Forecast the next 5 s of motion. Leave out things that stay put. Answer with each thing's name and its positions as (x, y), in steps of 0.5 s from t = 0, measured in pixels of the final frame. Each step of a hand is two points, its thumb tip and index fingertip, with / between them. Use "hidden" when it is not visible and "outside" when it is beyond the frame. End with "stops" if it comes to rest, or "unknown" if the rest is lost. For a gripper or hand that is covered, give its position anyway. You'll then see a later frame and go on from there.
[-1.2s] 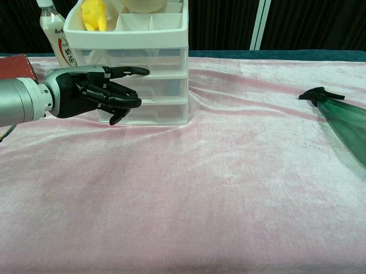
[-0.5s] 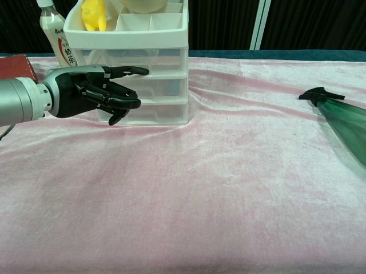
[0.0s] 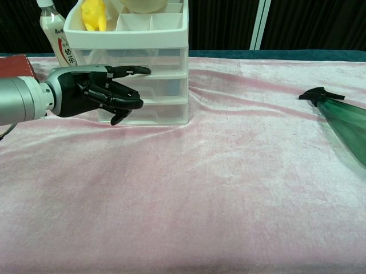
translucent plastic drawer: (132, 58) (134, 59) (134, 61) (135, 63) (137, 67) (138, 73) (138, 77) (139, 80) (138, 84) (136, 86) (135, 86)
black and silver robot hand: (142, 103)/(150, 72) (145, 106)/(153, 73) (143, 113)/(154, 75) (141, 120)/(154, 79) (141, 131)/(158, 85) (141, 143)/(162, 93) (140, 155)/(164, 101) (140, 164)/(167, 107) (137, 174)/(167, 113) (132, 178)/(165, 115) (122, 187)/(160, 121)

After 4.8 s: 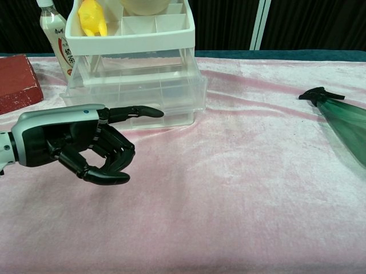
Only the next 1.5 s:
black and silver robot hand: (129, 178)/(164, 114) (95, 204)/(143, 131) (41, 220)/(106, 136) outside

